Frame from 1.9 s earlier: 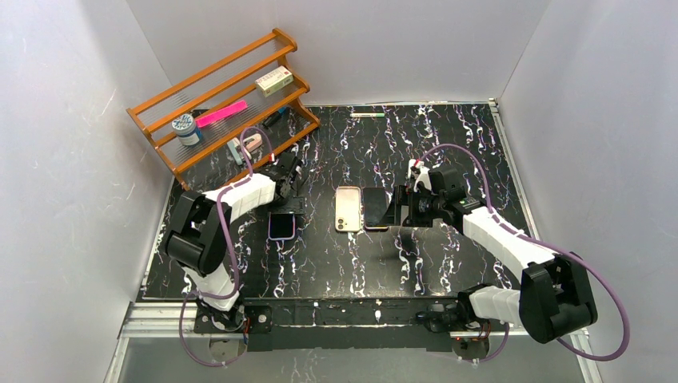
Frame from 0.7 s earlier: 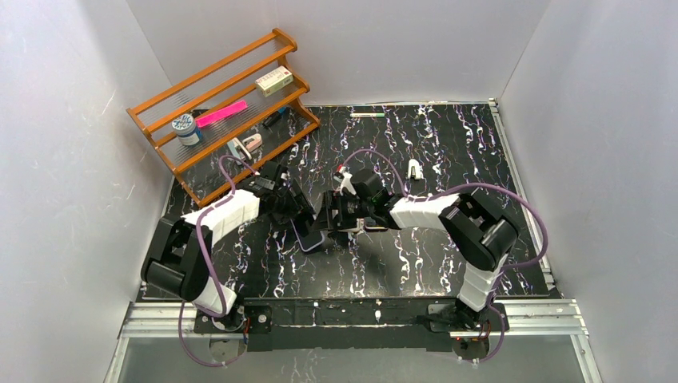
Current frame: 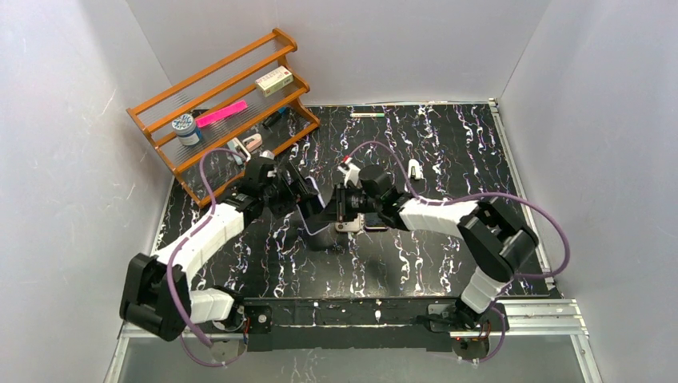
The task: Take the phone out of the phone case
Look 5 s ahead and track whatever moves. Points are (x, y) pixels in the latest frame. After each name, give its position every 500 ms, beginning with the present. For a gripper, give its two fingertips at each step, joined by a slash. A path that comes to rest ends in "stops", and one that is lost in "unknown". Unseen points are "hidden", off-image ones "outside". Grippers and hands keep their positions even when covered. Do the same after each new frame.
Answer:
lavender phone case: (310, 206) (346, 171) (352, 162) (349, 159) (346, 150) (343, 137) (350, 134) (350, 133) (350, 133) (349, 135) (346, 140)
dark phone with glossy screen: (310, 206) (346, 171) (352, 162) (349, 159) (346, 150) (343, 137) (350, 134) (350, 133) (350, 133) (349, 135) (346, 140)
robot's left gripper: (300, 206)/(316, 191) (307, 180)/(322, 167) (332, 163)/(340, 151) (347, 148)/(349, 144) (348, 138)/(348, 137) (340, 124)/(340, 123) (347, 123)/(347, 122) (346, 123)/(346, 122) (345, 121)/(345, 120) (346, 125)/(346, 124) (343, 129)/(343, 128)
robot's right gripper: (318, 218)/(320, 218) (350, 187)/(351, 187) (359, 179)/(360, 180) (356, 176)/(356, 176) (354, 168)/(355, 168) (359, 168)/(362, 169) (360, 160)/(362, 159) (359, 159)/(361, 158) (358, 160)/(359, 160) (358, 164)/(359, 162) (354, 169)/(356, 165)

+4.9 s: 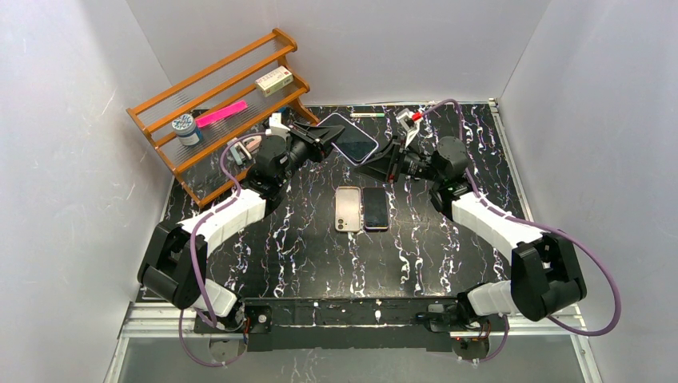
lavender phone case: (347, 139) (335, 147) (333, 154) (334, 159) (333, 160) (330, 161) (326, 160) (328, 156) stops
dark phone with glossy screen: (347, 139) (335, 147) (333, 154) (334, 159) (333, 160) (330, 161) (326, 160) (328, 156) stops
robot's left gripper: (344, 129)/(343, 127) (332, 135)/(332, 134) (335, 142)/(336, 142) (339, 147)/(339, 147) (340, 148)/(340, 148) (339, 149)/(339, 149) (339, 149)/(339, 149) (337, 143)/(337, 143) (333, 142)/(334, 142) stops
robot's right gripper: (354, 168)/(356, 164) (355, 181)/(357, 176) (357, 190)/(360, 176) (347, 197)/(347, 183) (343, 193)/(342, 187) (336, 197)/(336, 192) (330, 196)/(331, 191) (336, 189)/(338, 185) (348, 185)/(356, 177) (345, 181)/(351, 181) (346, 176)/(351, 177)

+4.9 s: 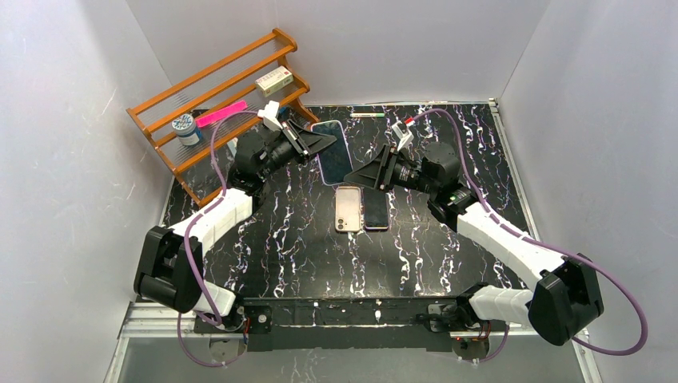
lavender phone case: (332, 152) (332, 153) (332, 153) (332, 153) (334, 149) (339, 146) (345, 144) (350, 138) (359, 128) stops
dark phone with glossy screen: (332, 152) (332, 153) (332, 153) (332, 153) (334, 149) (339, 146) (345, 144) (350, 138) (359, 128) stops
robot's left gripper: (334, 138)/(335, 137) (334, 138)/(334, 138) (334, 139)/(335, 138) (335, 139)/(335, 138) (335, 135)/(335, 134) (341, 131)/(341, 131) (349, 132)/(349, 132) (346, 148)/(349, 145) (339, 163)/(345, 160) (344, 164)/(350, 160) (351, 159)/(357, 155)
robot's right gripper: (345, 176)/(351, 178) (349, 175)/(354, 177) (350, 173)/(355, 175) (351, 174)/(355, 176) (351, 168)/(355, 171) (352, 163)/(354, 165) (350, 158)/(351, 158) (357, 150)/(357, 150) (364, 139)/(365, 139) stops

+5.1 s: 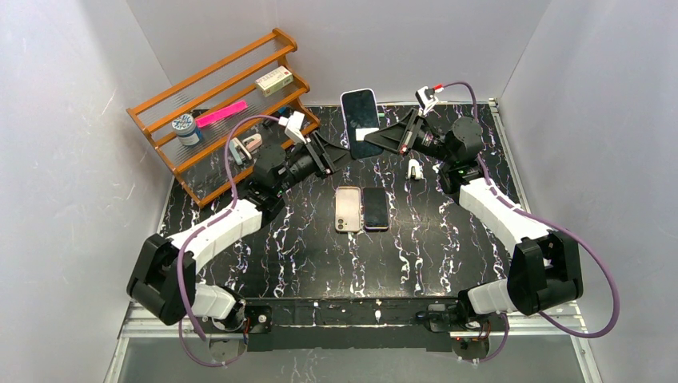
lavender phone case: (361, 124) (364, 127) (343, 144) (317, 168) (319, 202) (322, 205) stops
dark phone with glossy screen: (361, 124) (364, 127) (373, 147) (392, 174) (405, 201) (400, 205) (398, 206) stops
robot's left gripper: (354, 155)/(359, 151) (362, 147)/(362, 147) (328, 150)/(329, 150) (313, 187)/(314, 187) (315, 217)/(316, 216) (319, 219)/(320, 219) (319, 222)/(321, 221) (312, 223)/(328, 219) (301, 221)/(321, 216) (312, 215)/(331, 209) (295, 207)/(320, 202)
robot's right gripper: (365, 136)/(365, 137) (367, 140)/(368, 141) (369, 156)/(369, 157) (401, 185)/(401, 185) (410, 208)/(411, 209) (403, 211)/(403, 212) (398, 213)/(401, 215) (394, 211)/(408, 221) (396, 206)/(417, 216) (385, 204)/(406, 211) (397, 191)/(423, 196)

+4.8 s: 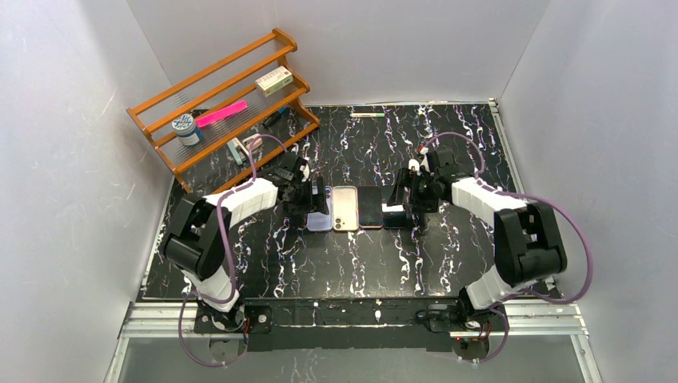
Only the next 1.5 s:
robot's left gripper: (306, 216)/(328, 211) (247, 177)/(278, 168) (183, 169)/(218, 152) (189, 172)/(223, 155)
robot's right gripper: (389, 203)/(413, 209) (429, 161)/(461, 165) (462, 145)/(499, 152) (460, 147)/(496, 154)

